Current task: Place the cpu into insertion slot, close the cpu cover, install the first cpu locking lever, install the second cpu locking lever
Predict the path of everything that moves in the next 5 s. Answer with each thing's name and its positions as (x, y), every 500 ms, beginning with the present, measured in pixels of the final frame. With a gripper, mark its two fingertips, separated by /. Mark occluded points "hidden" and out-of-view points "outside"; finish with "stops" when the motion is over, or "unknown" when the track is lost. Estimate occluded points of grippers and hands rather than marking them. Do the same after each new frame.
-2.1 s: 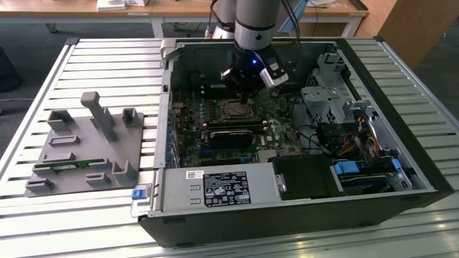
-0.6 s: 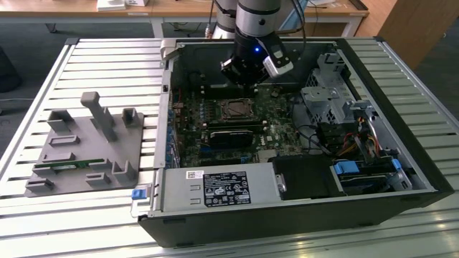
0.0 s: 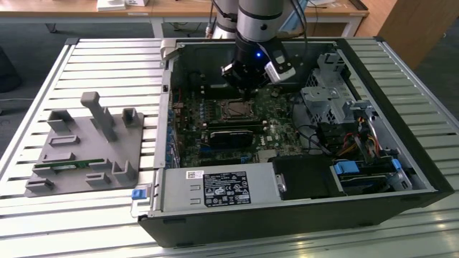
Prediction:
gripper: (245, 103)/(244, 103) (245, 106)/(245, 106) (245, 109)/(244, 109) (245, 113)/(245, 113) (244, 116)/(244, 116) (237, 117)/(237, 117) (234, 117)/(233, 117) (233, 119)/(233, 119) (232, 121)/(231, 121) (231, 121)/(230, 121) (228, 121)/(228, 122)

